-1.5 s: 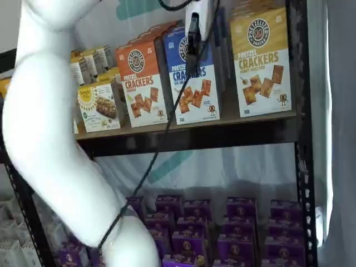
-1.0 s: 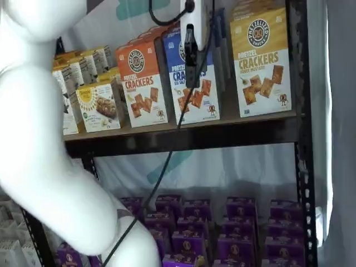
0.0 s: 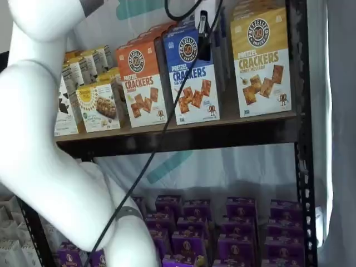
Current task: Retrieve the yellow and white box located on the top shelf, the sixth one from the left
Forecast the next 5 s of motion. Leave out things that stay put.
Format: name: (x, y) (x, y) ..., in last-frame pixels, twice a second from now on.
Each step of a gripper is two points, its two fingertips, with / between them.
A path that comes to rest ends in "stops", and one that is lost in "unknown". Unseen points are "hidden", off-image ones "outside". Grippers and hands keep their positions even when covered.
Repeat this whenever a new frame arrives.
black two-finger gripper: (204, 60)/(209, 53) (212, 50)/(216, 45) (220, 41)/(223, 37) (226, 39)/(229, 35) (231, 38)/(234, 34) (237, 38)/(240, 34) (239, 38)/(241, 34) (240, 38)/(242, 34) (242, 37)/(244, 34) (243, 39)/(246, 35) (245, 39)/(247, 35)

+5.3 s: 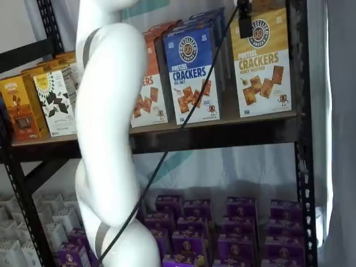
yellow and white cracker box: (260, 63) (260, 63) (260, 63) (260, 63) (260, 63) (260, 63) (259, 63) (255, 62) (247, 65) (236, 72) (225, 78)
black two-finger gripper: (246, 37)/(248, 34) (247, 37)/(249, 34) (247, 36)/(249, 34) (247, 36)/(250, 34) (247, 36)/(249, 34) (247, 35)/(249, 33) (247, 34)/(249, 32) (243, 33)/(245, 31) (235, 35)/(237, 33) (223, 41)/(226, 39) (211, 47)/(215, 45)

